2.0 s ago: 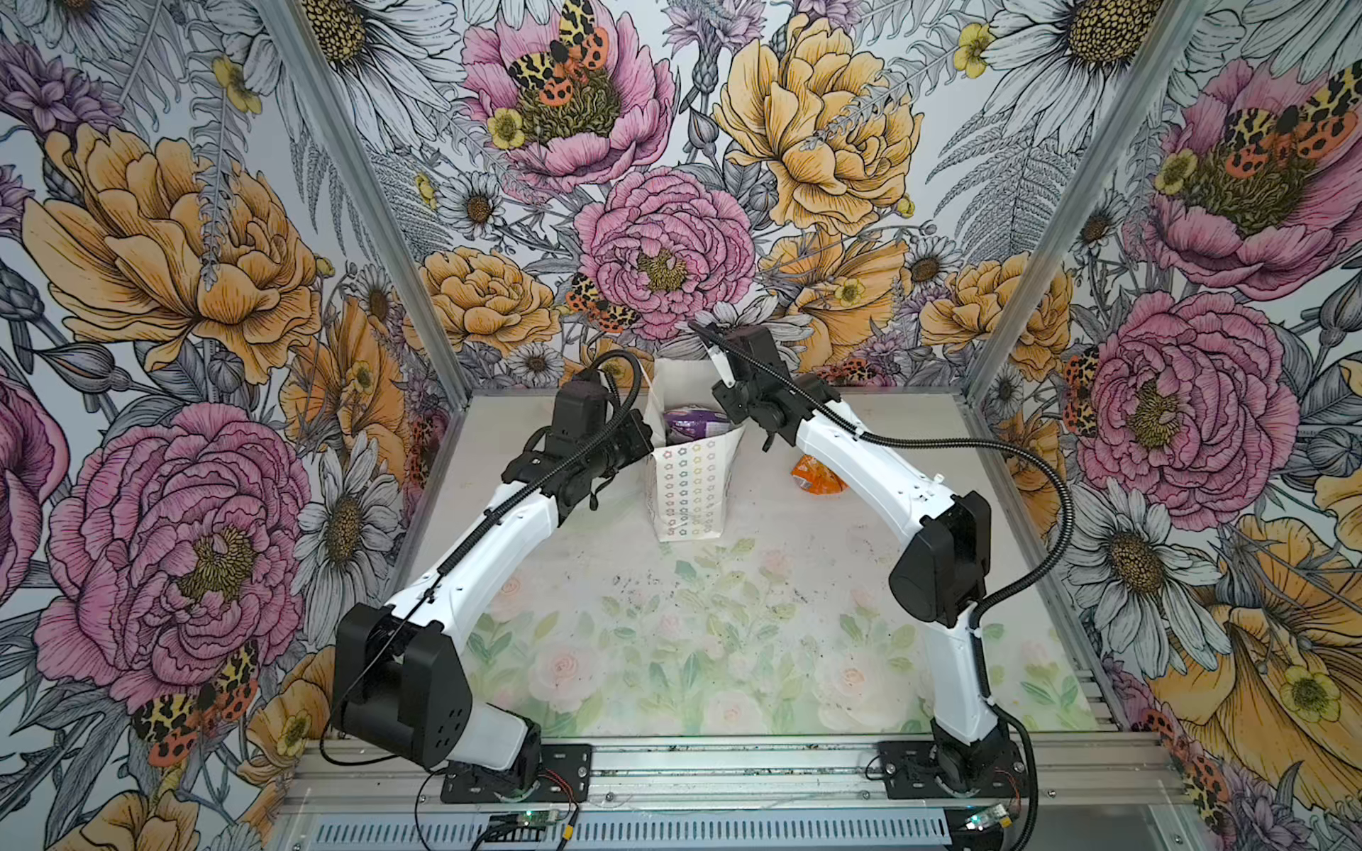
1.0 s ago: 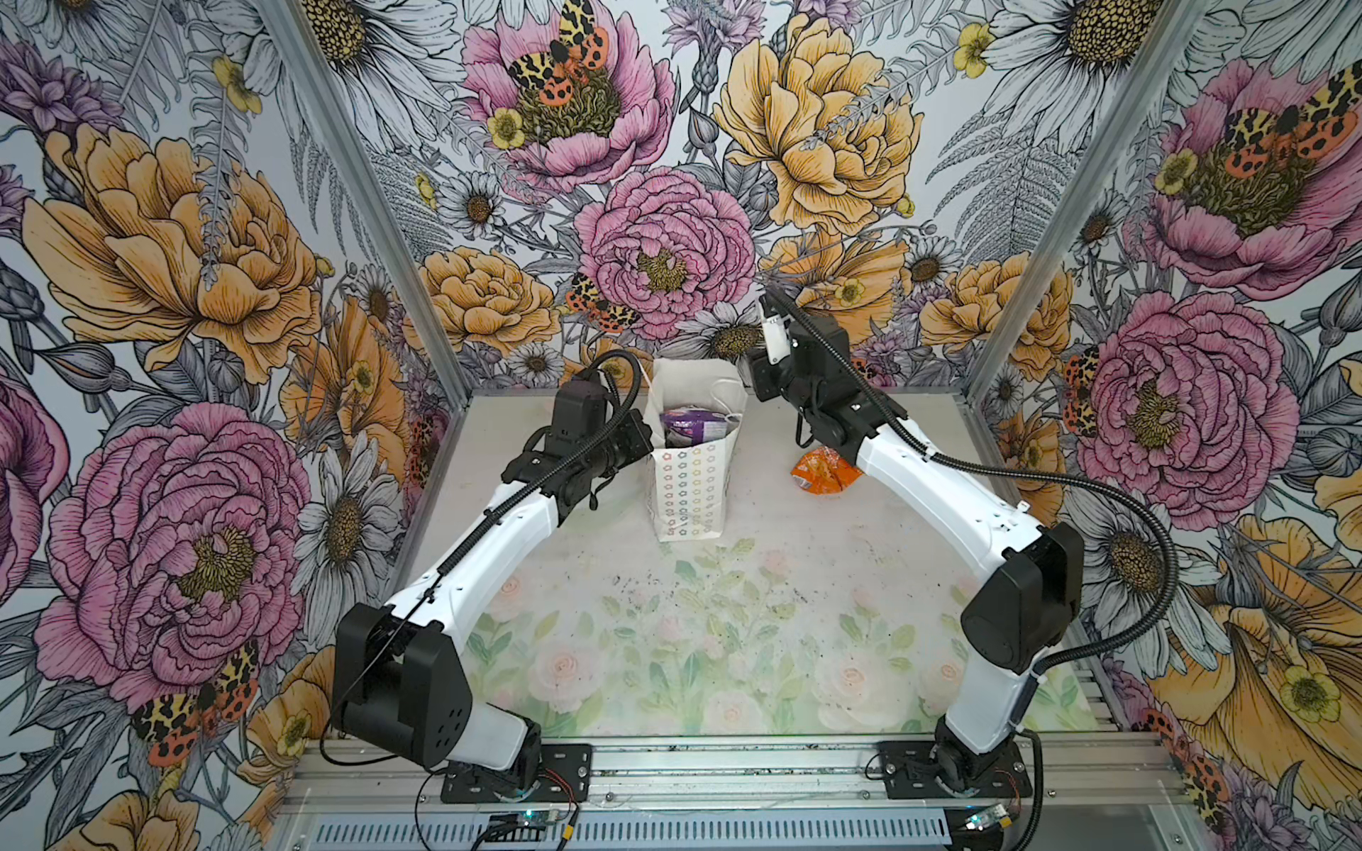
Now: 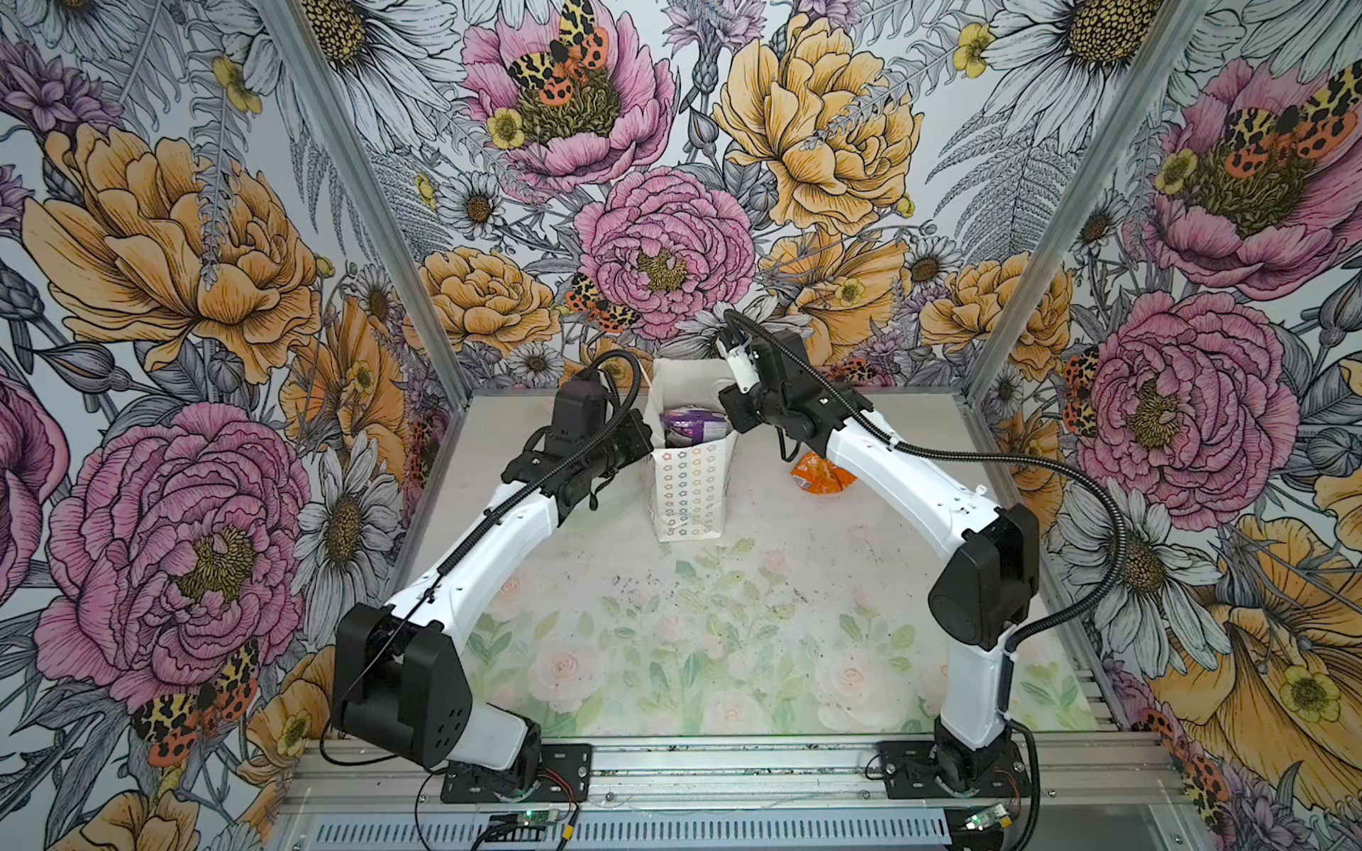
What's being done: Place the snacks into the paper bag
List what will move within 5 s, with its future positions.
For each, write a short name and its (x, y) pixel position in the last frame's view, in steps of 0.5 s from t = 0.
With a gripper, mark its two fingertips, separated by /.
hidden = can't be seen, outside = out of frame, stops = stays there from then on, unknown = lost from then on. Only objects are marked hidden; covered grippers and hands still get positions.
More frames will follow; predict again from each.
orange snack packet: (826, 470) (826, 470) (826, 470) (826, 470) (826, 470) (826, 470) (826, 470) (826, 470) (824, 468) (822, 465) (813, 392)
robot's right gripper: (725, 397)/(747, 385) (727, 396)/(749, 385) (723, 384)/(745, 374) (728, 361)/(751, 353) (745, 338)/(773, 330) (782, 370)/(816, 367) (841, 433)/(878, 446) (820, 463)/(858, 485) (809, 465)/(846, 487) (819, 474)/(829, 479) (821, 416)/(825, 417)

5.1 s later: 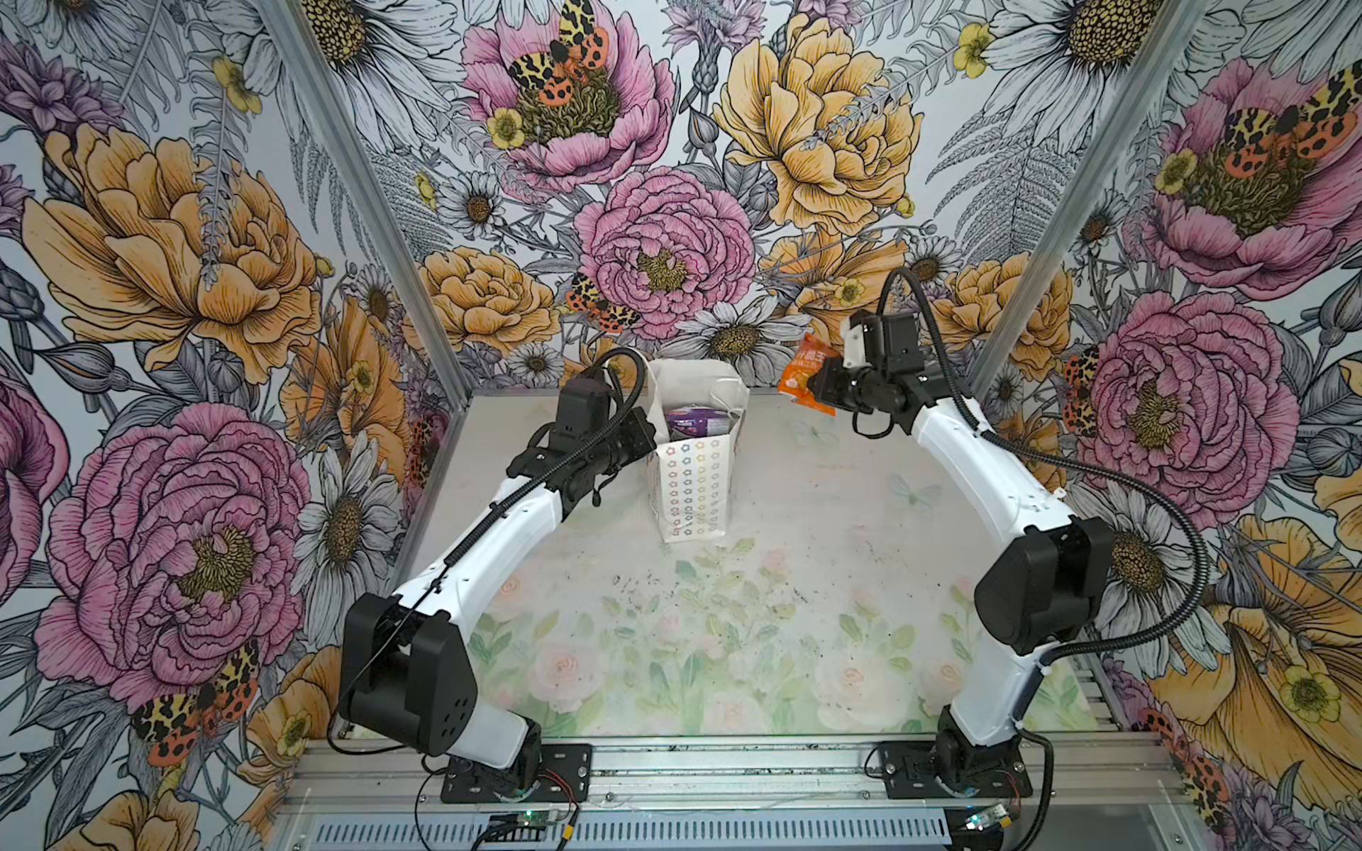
orange snack packet: (811, 374) (719, 308) (683, 387) (677, 413) stops
robot's right gripper: (810, 385)/(813, 385) (720, 327)/(723, 327) (690, 398)/(692, 397) (693, 419)/(694, 418) (693, 430)/(695, 429) (684, 422)/(687, 419) (685, 415)/(688, 412) (684, 436)/(691, 431) (688, 436)/(695, 431) (697, 431)/(699, 429) (698, 432)/(703, 430)

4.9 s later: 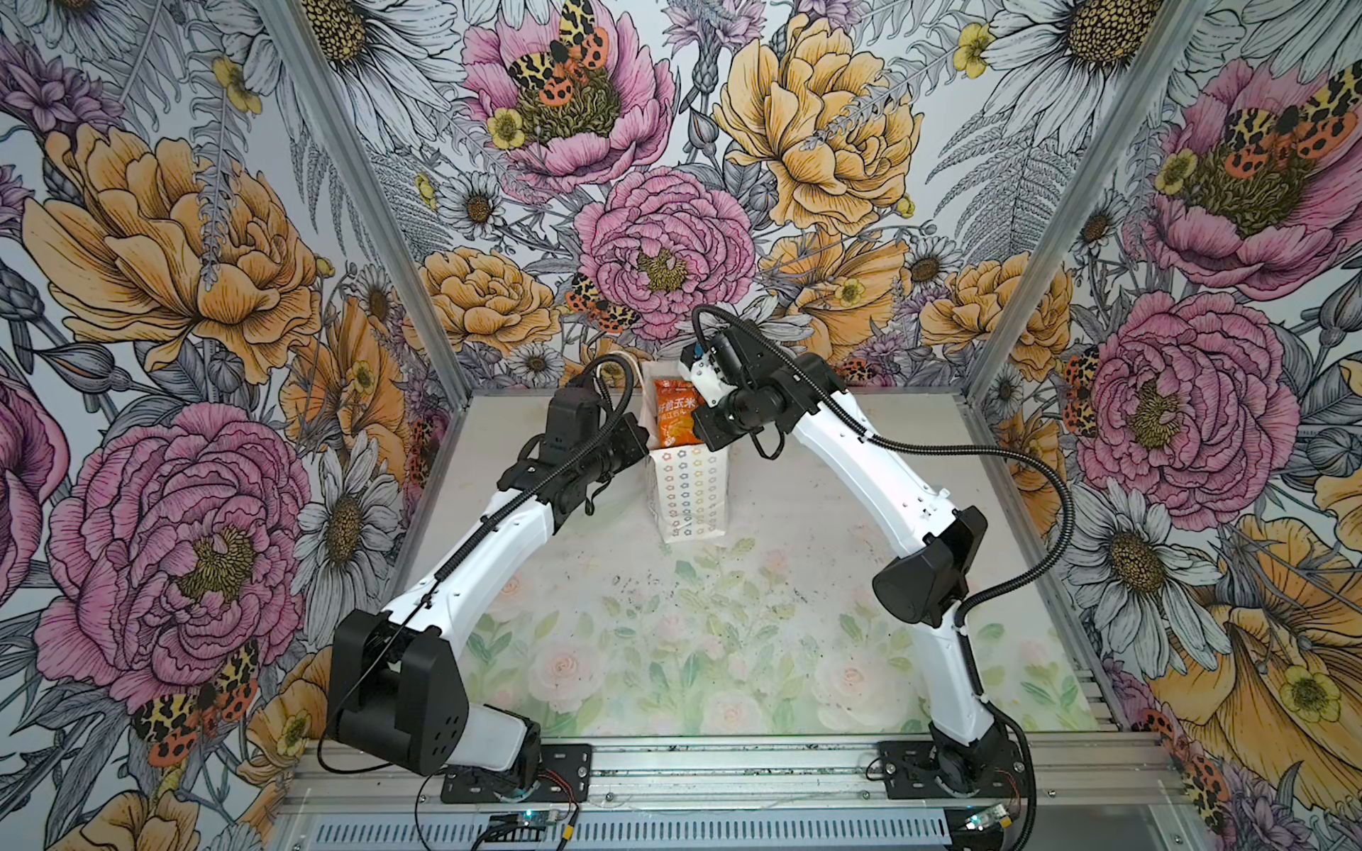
robot's right gripper: (699, 431)/(704, 428) (688, 439)/(698, 433) (700, 401)/(721, 389) (694, 399)/(716, 389) (683, 425)/(705, 412) (693, 394)/(722, 388) (686, 387)/(713, 387) (681, 384)/(709, 386) (686, 382)/(715, 387) stops

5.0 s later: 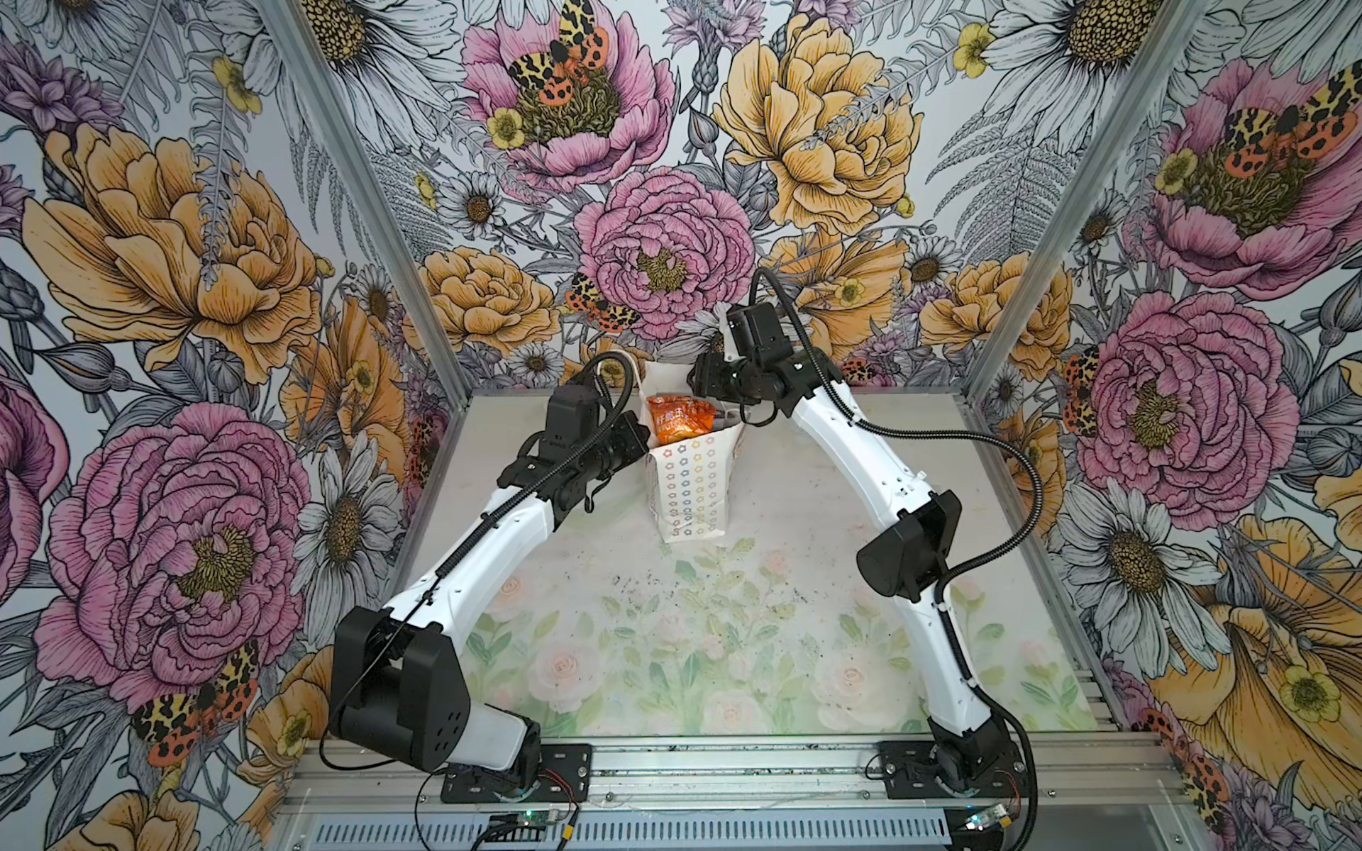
robot's right gripper: (693, 378)/(722, 383) (692, 371)/(721, 376) (710, 353)/(742, 358) (701, 373)/(733, 379) (694, 377)/(726, 384) (689, 370)/(723, 379) (689, 386)/(721, 398) (679, 378)/(710, 390) (674, 388)/(703, 398) (692, 341)/(722, 351) (693, 374)/(722, 386)

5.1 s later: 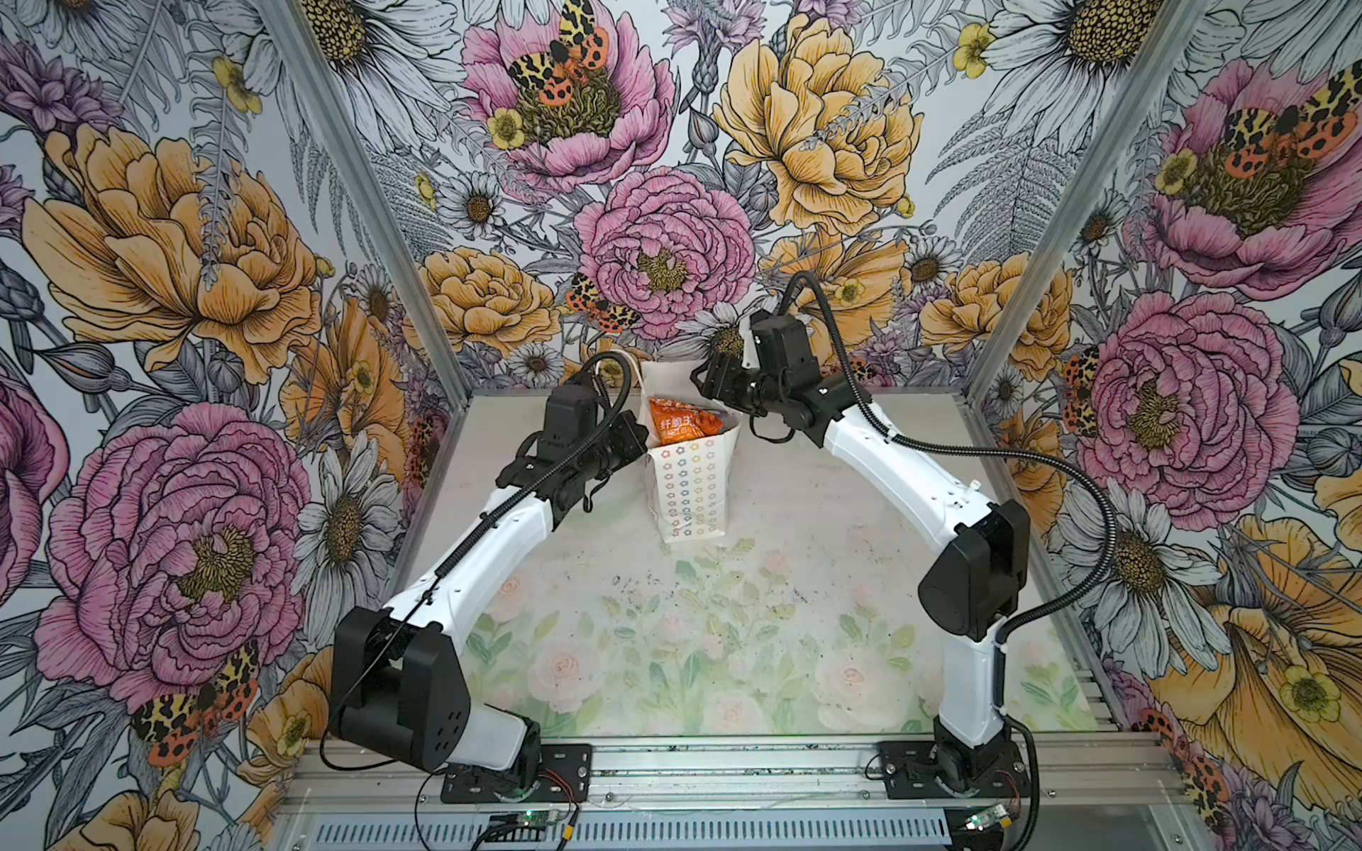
robot's right gripper: (692, 376)/(721, 388) (690, 377)/(718, 390) (683, 376)/(712, 389) (692, 379)/(723, 393) (682, 377)/(714, 393) (684, 387)/(716, 402) (681, 382)/(713, 394) (679, 378)/(710, 388) (677, 380)/(706, 389) (675, 357)/(702, 366) (678, 346)/(702, 355)

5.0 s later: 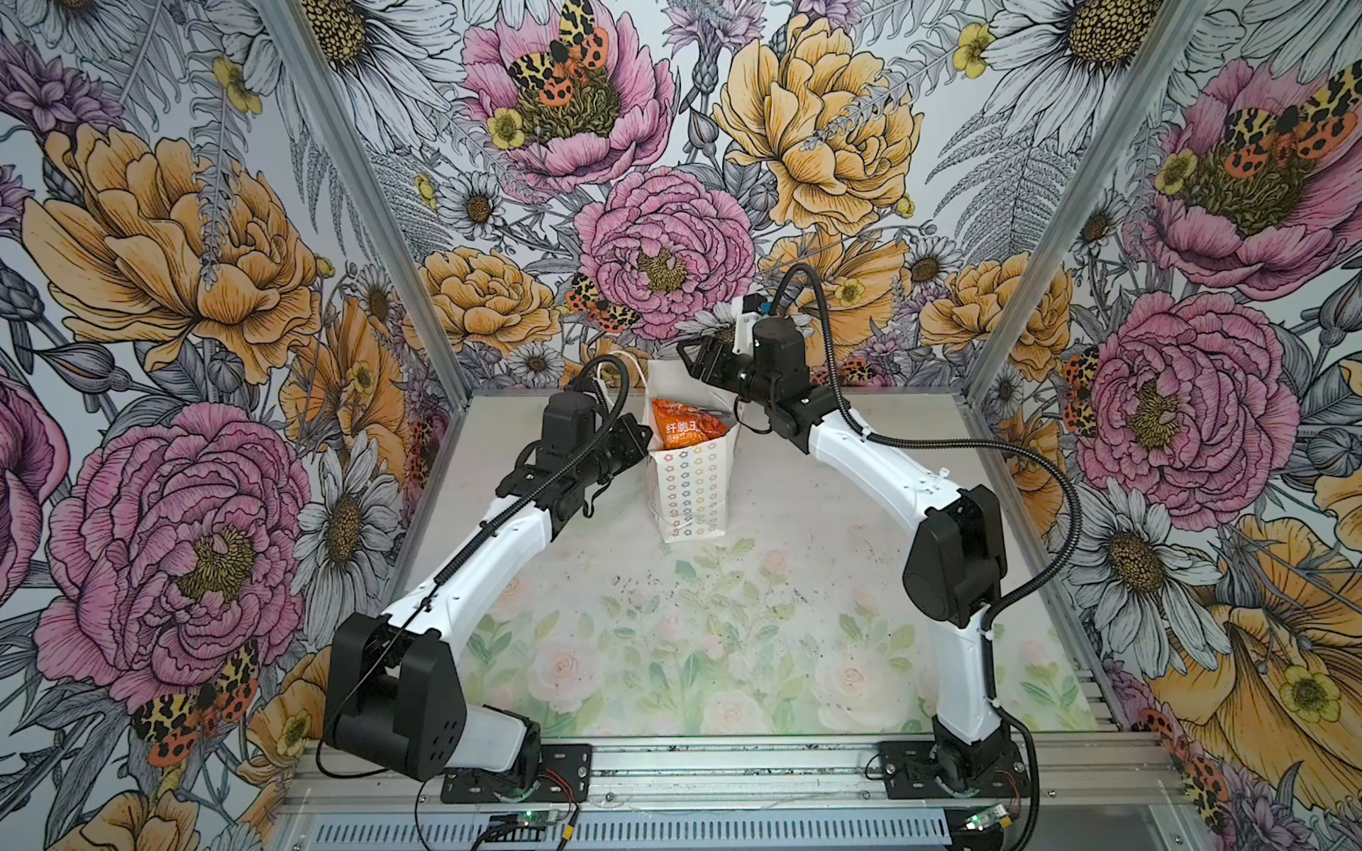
robot's left gripper: (652, 433)/(652, 433) (652, 433)/(652, 433) (652, 433)/(652, 433) (654, 434)/(654, 434) (656, 435)/(656, 435) (656, 435)/(656, 435) (651, 441)/(666, 432) (622, 434)/(664, 414) (545, 413)/(595, 394) (500, 448)/(555, 434) (489, 495)/(542, 480)
robot's right gripper: (678, 346)/(702, 355) (685, 365)/(709, 379) (696, 373)/(723, 388) (703, 382)/(731, 396) (712, 381)/(742, 395) (713, 379)/(743, 393) (715, 379)/(745, 393) (745, 361)/(776, 372) (847, 389)/(885, 391) (886, 484)/(923, 481) (883, 511)/(919, 512)

